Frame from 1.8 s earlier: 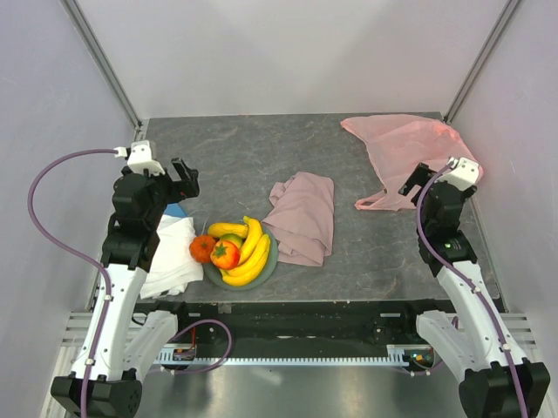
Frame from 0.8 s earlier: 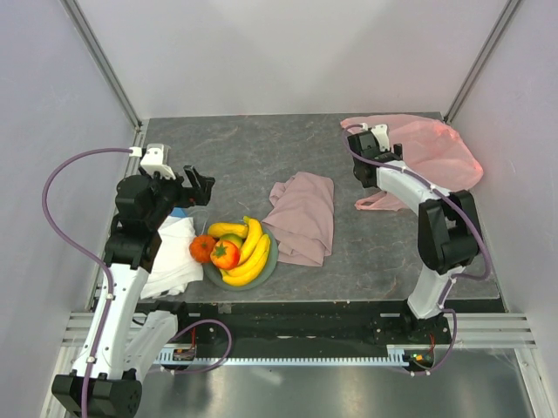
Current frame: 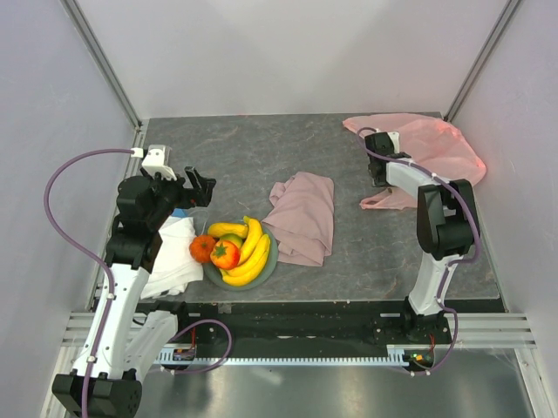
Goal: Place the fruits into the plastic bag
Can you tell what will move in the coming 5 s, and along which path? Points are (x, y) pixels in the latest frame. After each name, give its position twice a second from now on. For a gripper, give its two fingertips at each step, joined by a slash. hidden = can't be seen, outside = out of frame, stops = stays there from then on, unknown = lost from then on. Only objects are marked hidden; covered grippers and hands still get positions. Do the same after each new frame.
pink plastic bag: (418, 158) (397, 170) (373, 177) (345, 173) (328, 170) (329, 175) (331, 176) (334, 176) (331, 172) (325, 174) (329, 176)
robot's left gripper: (185, 177)/(213, 179) (188, 178)/(215, 180) (210, 181)/(233, 187) (249, 197)/(266, 204) (278, 195)/(292, 197) (291, 181)/(304, 178) (298, 171)/(307, 164) (313, 168)/(319, 164) (316, 175)/(316, 175) (317, 183)/(317, 183) (317, 183)/(317, 183)
robot's right gripper: (386, 184)/(401, 183) (371, 199)/(371, 199) (353, 206)/(353, 206) (342, 174)/(342, 174) (338, 176)/(338, 176) (338, 178)/(338, 178) (340, 182)/(340, 182) (340, 186)/(340, 186) (338, 191)/(352, 188) (337, 166)/(361, 162) (338, 162)/(355, 158)

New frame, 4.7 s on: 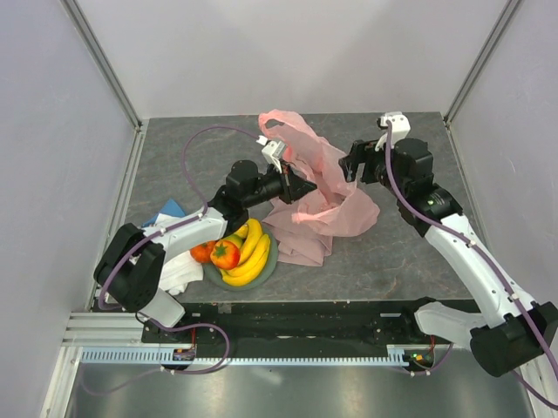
pink plastic bag: (323, 179) (332, 174) (331, 160) (335, 168) (340, 179) (336, 181) (332, 183) (332, 184) (332, 183) (296, 167) (266, 169)
robot's left gripper: (317, 185)/(317, 185) (317, 179)/(317, 179) (257, 163)/(257, 163) (267, 176)/(285, 185) (292, 179)/(311, 199) (302, 168)/(323, 187) (293, 164)/(317, 183) (291, 158)/(317, 177) (310, 159)/(310, 159) (271, 140)/(271, 140) (226, 160)/(226, 160)
robot's right gripper: (341, 161)/(366, 156) (344, 163)/(344, 163) (409, 131)/(409, 131) (384, 124)/(384, 124) (357, 132)/(357, 132) (354, 140)/(354, 140) (354, 140)/(354, 140) (352, 142)/(352, 142) (350, 144)/(350, 144) (294, 113)/(294, 113) (228, 148)/(242, 139)

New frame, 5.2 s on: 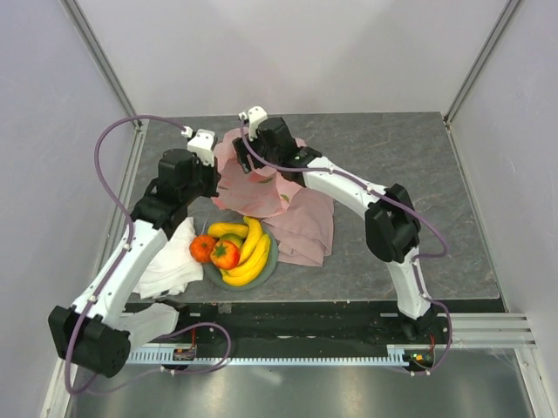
pink plastic bag: (258, 174) (257, 169) (252, 167) (239, 160) (226, 159) stops
robot's left gripper: (219, 175)/(219, 175) (219, 178)/(219, 178) (216, 180)/(216, 180) (206, 178)/(206, 178) (207, 182)/(207, 182) (206, 184)/(206, 184) stops
robot's right gripper: (239, 160)/(257, 148) (279, 162)/(307, 152) (276, 196)/(302, 190) (258, 176)/(271, 173) (251, 187)/(273, 179) (249, 184)/(274, 169) (218, 261)/(237, 234) (213, 266)/(232, 240) (210, 268)/(228, 242) (217, 266)/(232, 245) (219, 264)/(236, 243)

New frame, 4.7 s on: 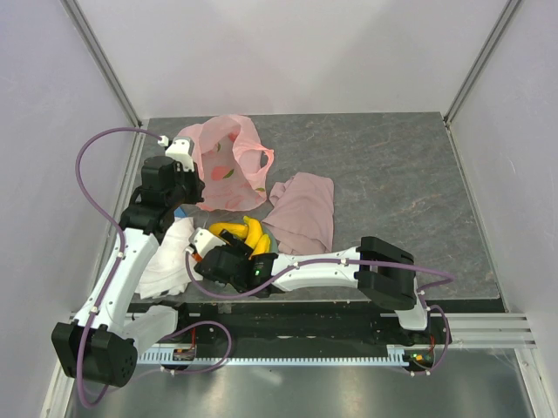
red tomato: hidden hidden (248, 183) (229, 179) hidden hidden (227, 167) (230, 170) stops
robot's right gripper: (217, 265)/(232, 245) (224, 235)/(244, 216) (230, 191)/(249, 182) (213, 178)/(234, 171) (219, 181)/(239, 175) (221, 184)/(245, 177) (223, 192)/(248, 185) (225, 185)/(246, 180) (234, 214)/(256, 203) (212, 241)/(225, 230) (201, 248)/(211, 240)

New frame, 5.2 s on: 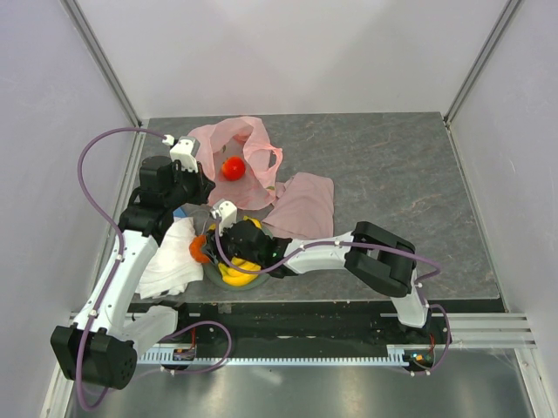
small orange pumpkin: (203, 248) (203, 248) (203, 249) (201, 250) (201, 252) (201, 253) (236, 233) (253, 193) (231, 183) (224, 190) (223, 193)
robot's right gripper: (201, 250)/(211, 241) (197, 249)/(206, 241) (198, 248)/(205, 242) (202, 244)/(202, 244) (203, 243)/(203, 243) (204, 244)/(204, 244) (246, 223)/(246, 223) (259, 185)/(259, 185) (235, 176)/(235, 176) (219, 180)/(219, 180) (217, 187)/(226, 183)

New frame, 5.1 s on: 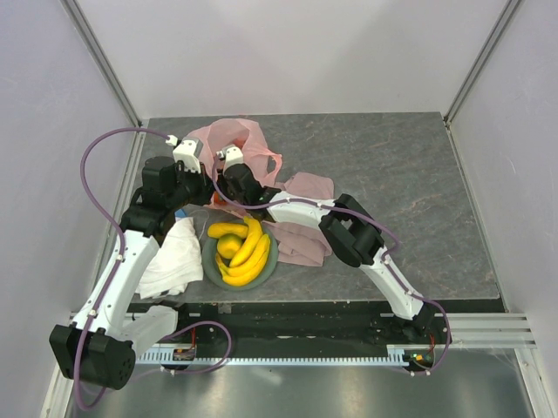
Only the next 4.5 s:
yellow banana bunch: (248, 241) (248, 241) (248, 241) (248, 241) (249, 242) (249, 243) (251, 244) (254, 237) (262, 221) (265, 200)
green-yellow mango: (230, 246) (230, 246) (230, 246) (230, 246) (230, 246) (230, 246) (230, 247) (231, 245) (236, 248) (245, 252)
robot's right gripper: (216, 187)/(227, 183) (225, 193)/(242, 187) (233, 197)/(254, 189) (237, 220)/(260, 211) (241, 225)/(262, 217) (248, 230)/(263, 224) (251, 228)/(260, 224) (254, 218)/(264, 215) (263, 209)/(273, 207) (276, 182)/(286, 183)

